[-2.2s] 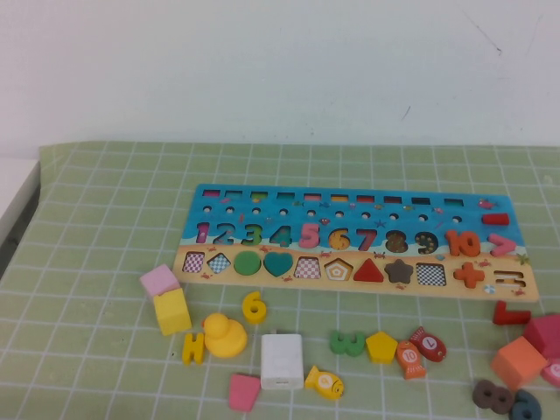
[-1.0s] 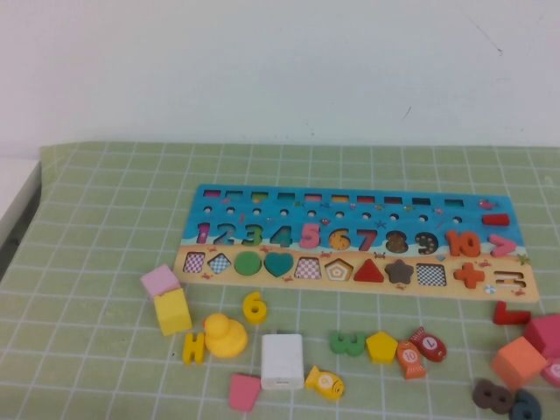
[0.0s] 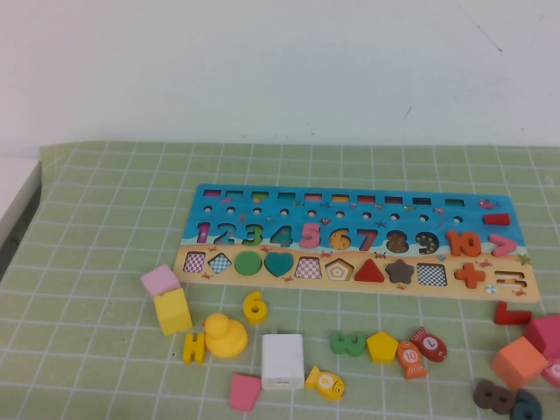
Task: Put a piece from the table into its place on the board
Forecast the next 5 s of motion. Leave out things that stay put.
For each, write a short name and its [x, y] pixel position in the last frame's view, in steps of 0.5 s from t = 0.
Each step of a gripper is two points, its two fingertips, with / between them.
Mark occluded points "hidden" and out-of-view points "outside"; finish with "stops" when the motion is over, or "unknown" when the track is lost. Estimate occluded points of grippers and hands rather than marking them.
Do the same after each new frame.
yellow number 6 piece: [255, 307] [255, 307] [255, 307] [255, 307] [255, 307] [255, 307] [255, 307] [262, 297] [272, 279] [331, 215] [342, 237]
robot's left gripper: outside outside outside outside [157, 207]/[157, 207] [262, 251]/[280, 254] [242, 286]/[276, 291] [247, 291]/[273, 295] [267, 264]/[289, 267] [324, 196]/[346, 199] [340, 215]/[360, 220]

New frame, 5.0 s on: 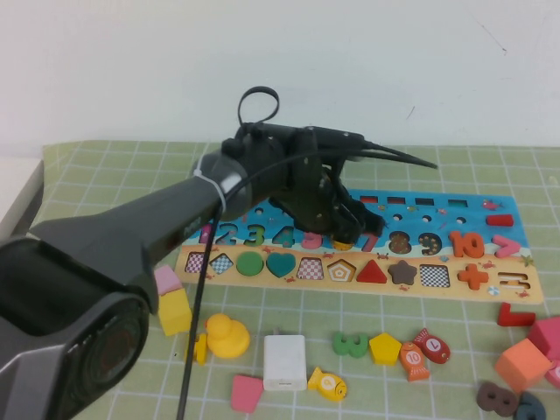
robot's left gripper: [340, 215]/[360, 220] [344, 218]/[363, 223] [338, 216]/[358, 222] [339, 218]/[359, 224] [336, 215]/[365, 222] [330, 163]/[337, 166] outside outside outside [26, 338]/[26, 338] [4, 395]/[4, 395]

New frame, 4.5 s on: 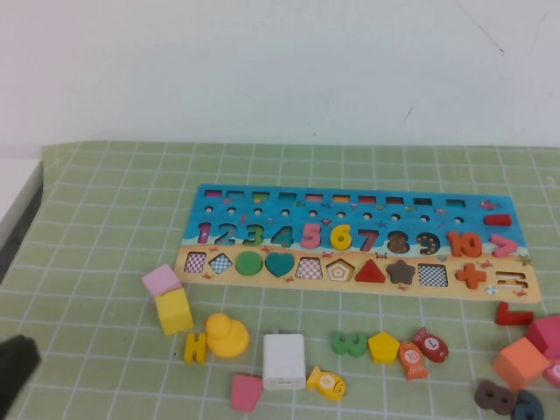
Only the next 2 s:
robot's left gripper: [26, 338]/[26, 338] [4, 395]/[4, 395] outside stops

